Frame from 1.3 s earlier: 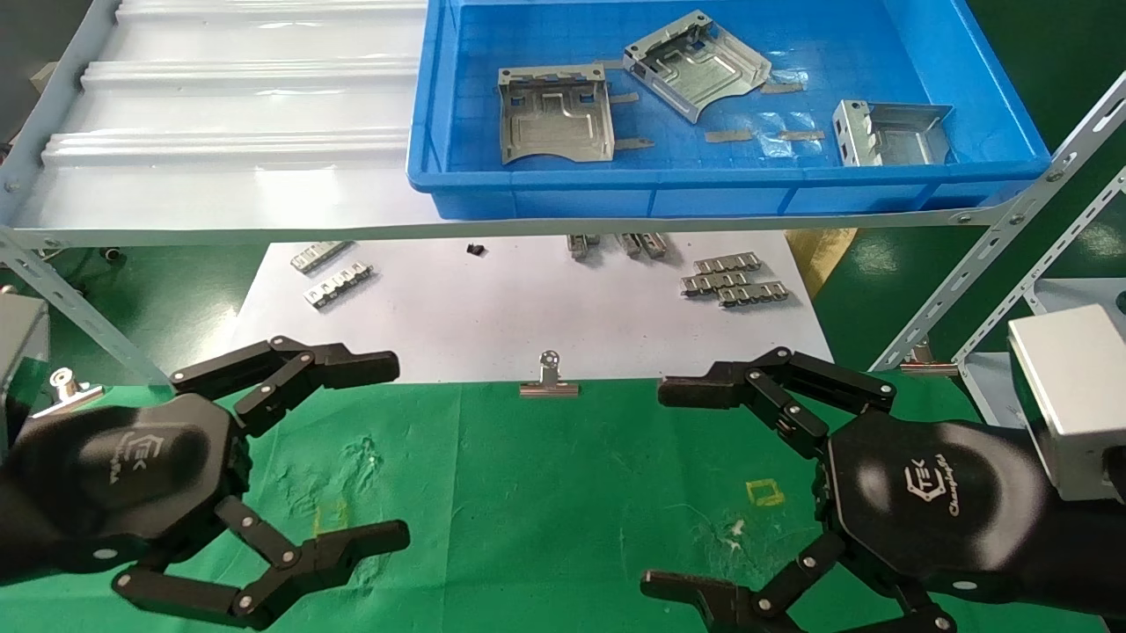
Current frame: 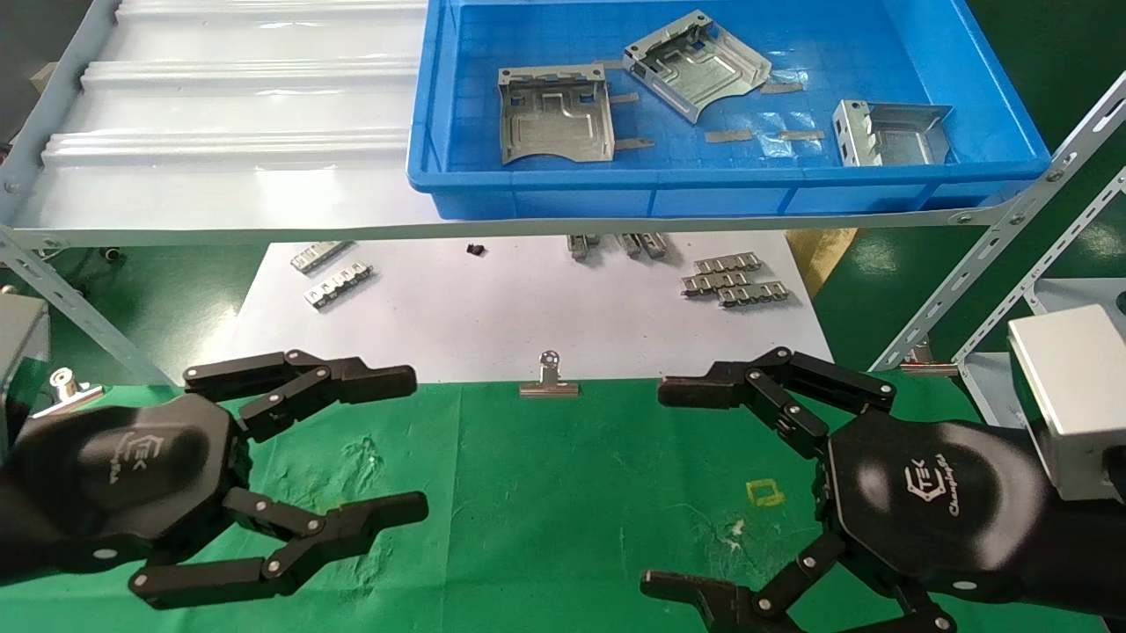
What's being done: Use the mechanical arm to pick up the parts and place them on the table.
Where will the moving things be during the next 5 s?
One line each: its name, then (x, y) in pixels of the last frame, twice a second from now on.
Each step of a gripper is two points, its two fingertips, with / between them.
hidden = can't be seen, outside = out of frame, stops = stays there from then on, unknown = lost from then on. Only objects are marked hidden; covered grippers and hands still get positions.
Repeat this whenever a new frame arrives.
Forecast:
silver sheet-metal bracket: (697, 67) (697, 67) (697, 67) (697, 67) (697, 67) (697, 67) (698, 66) (702, 56) (707, 42) hidden (713, 172)
robot's left gripper: (423, 531)/(425, 400) (439, 492)/(439, 429) (443, 467)/(443, 451) (443, 463)/(443, 455) (443, 464)/(443, 454) (441, 482)/(441, 438) (429, 519)/(430, 408) (412, 548)/(415, 389) stops
robot's right gripper: (664, 604)/(667, 443) (664, 604)/(667, 443) (654, 439)/(675, 314) (665, 97)/(721, 40) (642, 86)/(699, 46) (642, 101)/(693, 72) (638, 104)/(669, 85) (652, 95)/(661, 89) (665, 30)/(668, 27) (669, 107)/(671, 102) (706, 246)/(707, 241)

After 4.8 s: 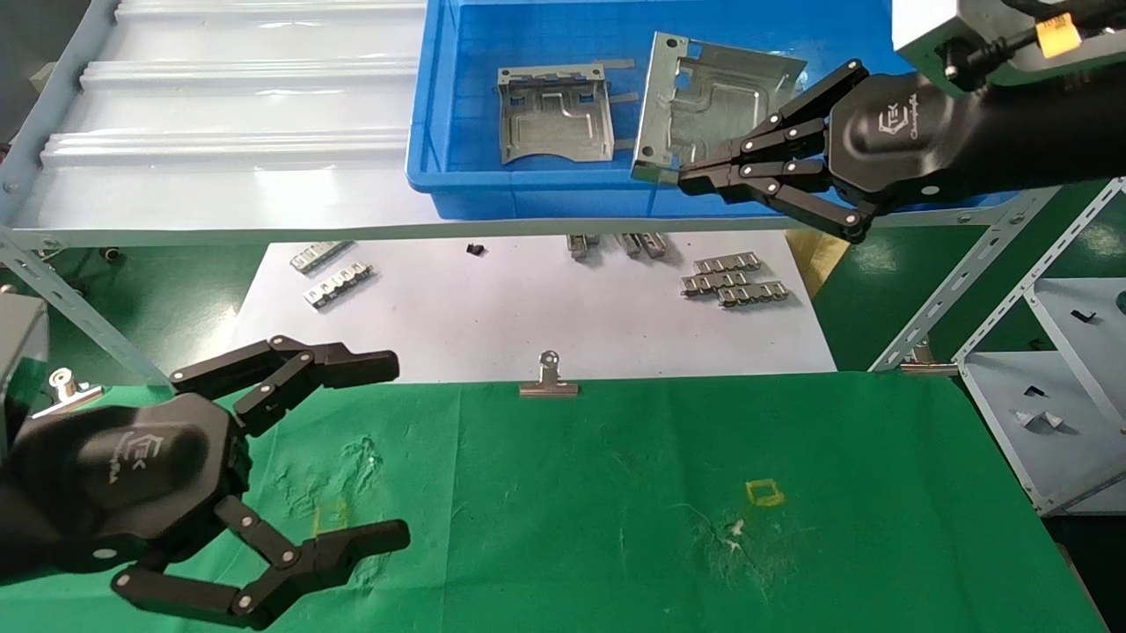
silver sheet-metal bracket: (714, 113) (707, 264) (708, 403) (745, 467) (766, 457) stops
robot's right gripper: (701, 186)/(701, 181) (703, 358)/(702, 352) (722, 503)/(720, 498) (767, 545)/(765, 541) (778, 534)/(776, 530) (780, 531)/(778, 527) (770, 512)/(764, 495) (752, 500)/(740, 450) (704, 535)/(691, 458) (634, 554)/(631, 461) (613, 552)/(618, 445)

